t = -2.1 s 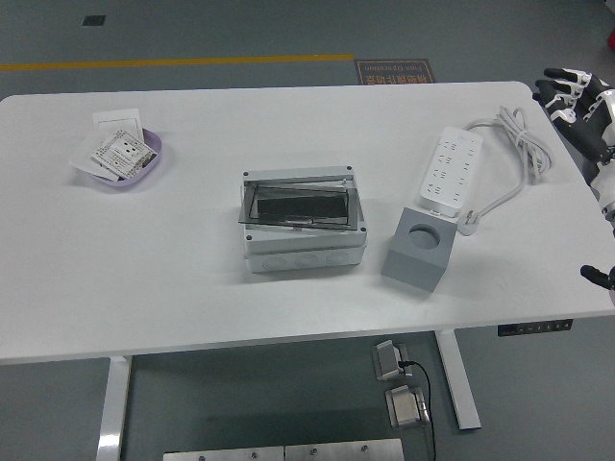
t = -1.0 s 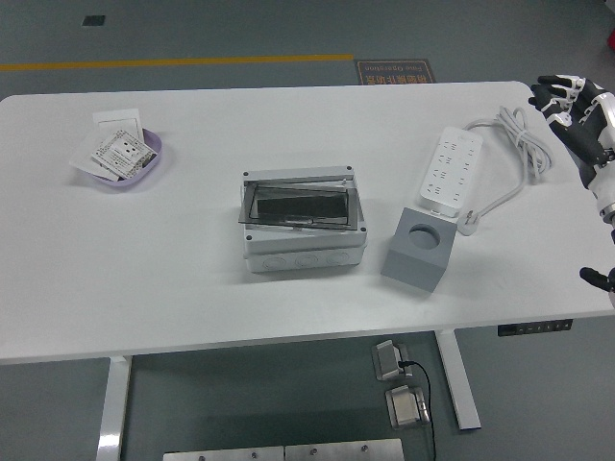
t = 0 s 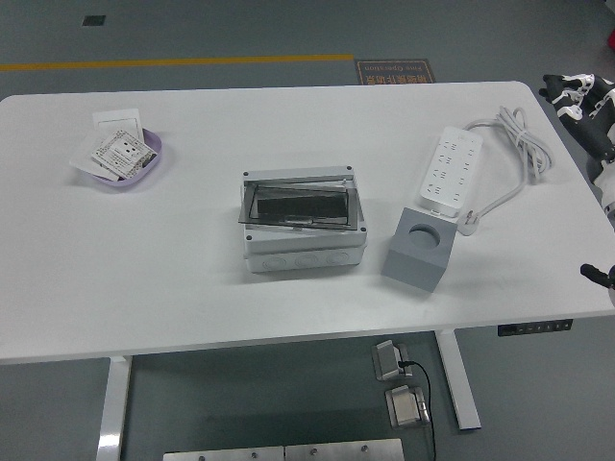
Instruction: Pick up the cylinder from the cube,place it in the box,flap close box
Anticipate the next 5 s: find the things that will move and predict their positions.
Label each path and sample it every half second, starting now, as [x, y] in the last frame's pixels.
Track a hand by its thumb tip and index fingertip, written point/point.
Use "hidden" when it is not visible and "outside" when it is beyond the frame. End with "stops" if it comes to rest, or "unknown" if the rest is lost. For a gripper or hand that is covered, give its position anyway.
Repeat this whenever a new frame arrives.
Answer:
black and white robot hand: [546, 78]/[551, 82] [549, 82]/[583, 47] [542, 85]/[578, 51] [542, 89]/[576, 57] [539, 91]/[563, 66] [538, 90]/[558, 67] [539, 88]/[558, 66] [538, 90]/[557, 68] [538, 93]/[558, 72] [526, 100]/[545, 78] [555, 83]/[557, 66]

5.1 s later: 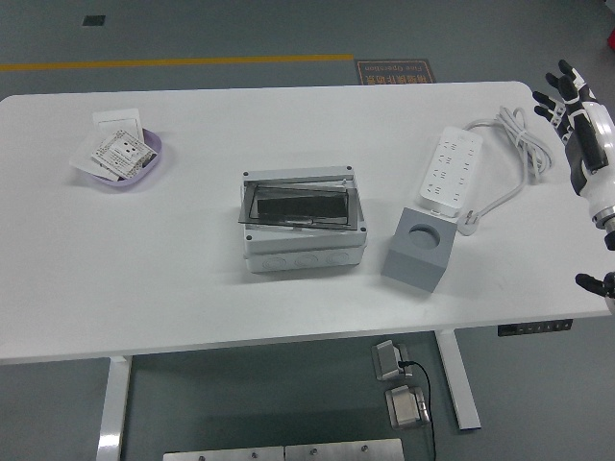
black and white robot hand: [563, 79]/[561, 62] [567, 77]/[565, 61] [573, 76]/[570, 60] [576, 76]/[567, 64] [560, 82]/[554, 70] [547, 87]/[558, 66] [556, 82]/[572, 60] [573, 75]/[588, 54] [585, 73]/[585, 56] [575, 83]/[588, 64] [593, 72]/[591, 59]

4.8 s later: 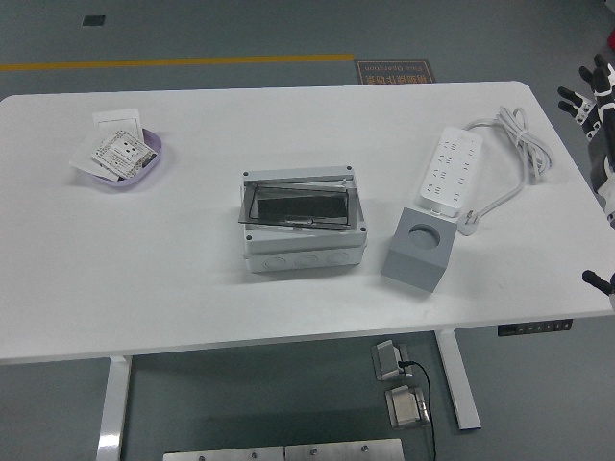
black and white robot hand: [598, 70]/[597, 57] [587, 74]/[582, 62] [559, 93]/[573, 75] [599, 72]/[590, 64] [604, 70]/[597, 58] [579, 84]/[584, 68] [556, 93]/[559, 80] [579, 81]/[552, 80] [580, 77]/[550, 75] [573, 77]/[545, 73] [570, 80]/[545, 75]

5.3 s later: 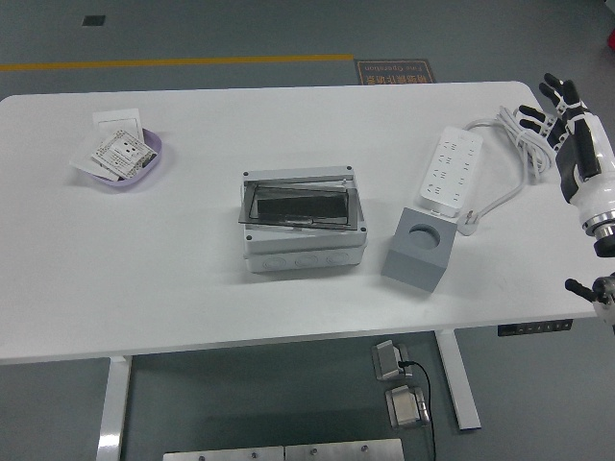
black and white robot hand: [568, 83]/[546, 76] [572, 82]/[553, 75] [577, 81]/[557, 74] [579, 80]/[562, 72] [555, 87]/[548, 85] [540, 92]/[539, 92] [551, 90]/[547, 83] [573, 84]/[563, 73] [598, 75]/[581, 68] [609, 71]/[591, 65] [611, 69]/[593, 62]

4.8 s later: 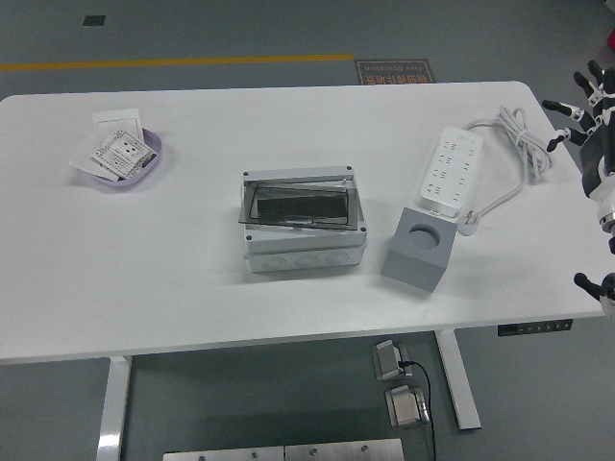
black and white robot hand: [610, 70]/[592, 63] [612, 68]/[594, 61] [613, 67]/[598, 59] [613, 67]/[598, 60] [611, 67]/[595, 59] [605, 68]/[590, 61] [601, 69]/[582, 64] [595, 71]/[560, 73] [561, 84]/[555, 78] [551, 91]/[564, 71] [543, 98]/[560, 73]

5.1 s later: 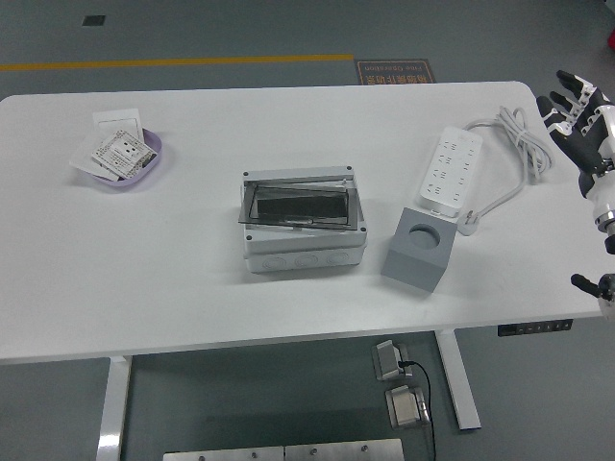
black and white robot hand: [541, 99]/[559, 73] [552, 91]/[590, 63] [585, 88]/[610, 63] [550, 112]/[558, 101] [548, 98]/[580, 77] [571, 86]/[579, 77] outside [608, 100]/[583, 116] [581, 86]/[551, 103] [575, 84]/[556, 85] [587, 81]/[560, 85]

